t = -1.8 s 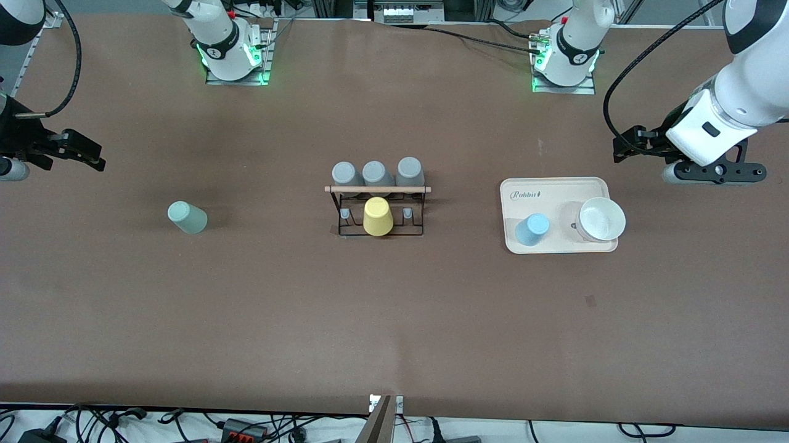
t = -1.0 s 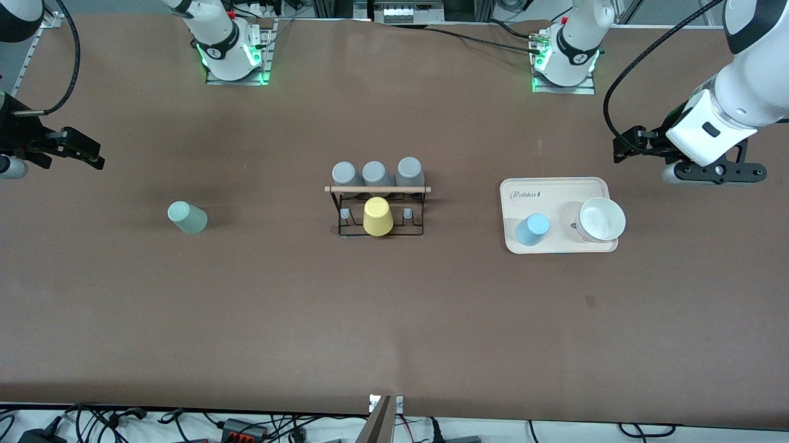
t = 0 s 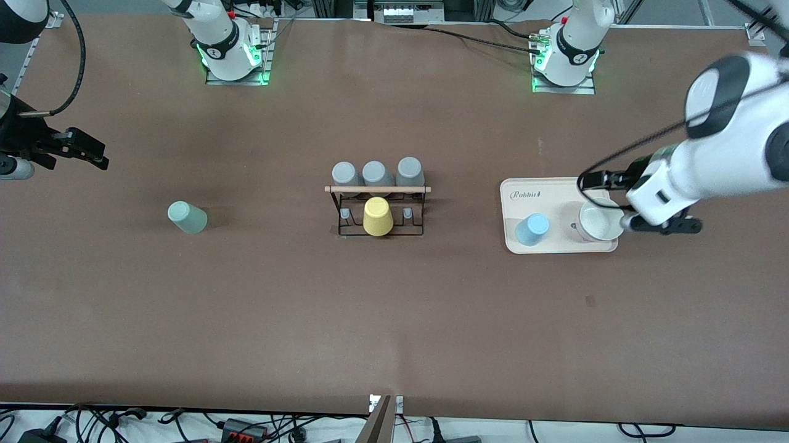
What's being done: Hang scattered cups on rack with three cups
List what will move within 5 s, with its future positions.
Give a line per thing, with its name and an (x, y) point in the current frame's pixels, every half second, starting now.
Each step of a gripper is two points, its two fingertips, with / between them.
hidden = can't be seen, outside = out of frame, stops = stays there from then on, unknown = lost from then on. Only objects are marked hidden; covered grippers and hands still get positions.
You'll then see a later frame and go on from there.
light blue cup: (533, 229) (533, 229) (533, 229) (533, 229) (533, 229) (521, 224) (491, 212) (462, 215) (433, 218) (408, 220) hidden
robot's left gripper: (585, 186)/(625, 187) (542, 221)/(575, 222) (522, 221)/(554, 223) (521, 220)/(552, 222) (523, 221)/(545, 223) (534, 220)/(557, 223) (491, 191)/(515, 200) (451, 192)/(475, 199) (411, 203)/(436, 206) (403, 205)/(427, 209) (399, 204)/(423, 209)
robot's right gripper: (56, 165)/(104, 165) (56, 163)/(104, 164) (54, 165)/(102, 166) (52, 165)/(101, 166) (54, 165)/(103, 166) (54, 166)/(103, 166) (57, 166)/(105, 167) (70, 176)/(116, 177) stops

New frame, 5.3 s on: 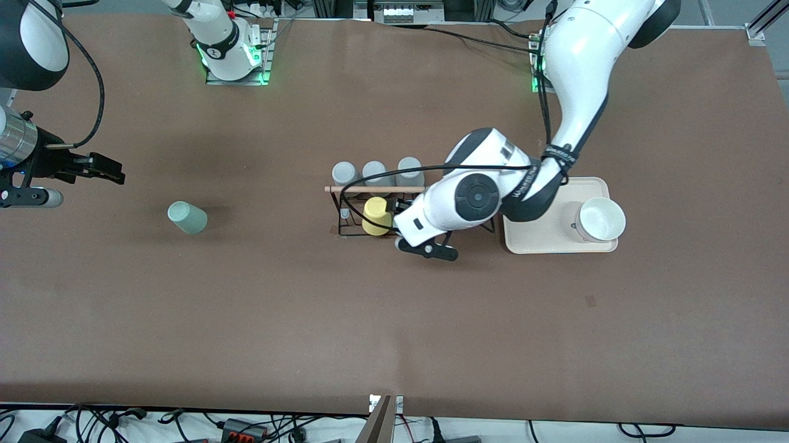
pale green cup: (187, 217) (187, 217) (187, 217) (187, 217) (187, 217) (187, 217) (182, 222) (178, 235) (236, 240) (300, 225) (345, 219)
robot's left gripper: (396, 211)/(430, 218) (463, 217)/(503, 222) (543, 195)/(585, 203) (568, 183)/(612, 188) (621, 183)/(667, 184) (634, 171)/(680, 168) (637, 167)/(684, 163) (634, 166)/(682, 162) (640, 162)/(689, 158) stops
robot's right gripper: (76, 179)/(121, 180) (94, 187)/(136, 187) (117, 204)/(155, 205) (145, 215)/(179, 216) (160, 217)/(193, 218) (165, 217)/(194, 218) (165, 222)/(188, 223) (147, 237)/(175, 236) (215, 240)/(243, 236) (280, 222)/(308, 220) (327, 210)/(354, 211)

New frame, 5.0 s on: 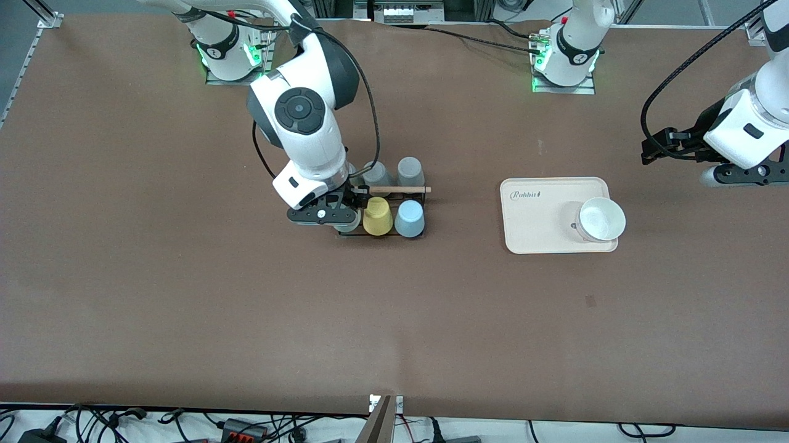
robot's right gripper: (327, 210)/(353, 211) (327, 212)/(354, 214) (327, 215)/(352, 218) (329, 215)/(354, 220) (311, 222)/(347, 230) (230, 234)/(269, 244) (130, 228)/(171, 237) (39, 213)/(87, 216) (20, 205)/(71, 207) (48, 180)/(95, 181) (41, 176)/(89, 177)

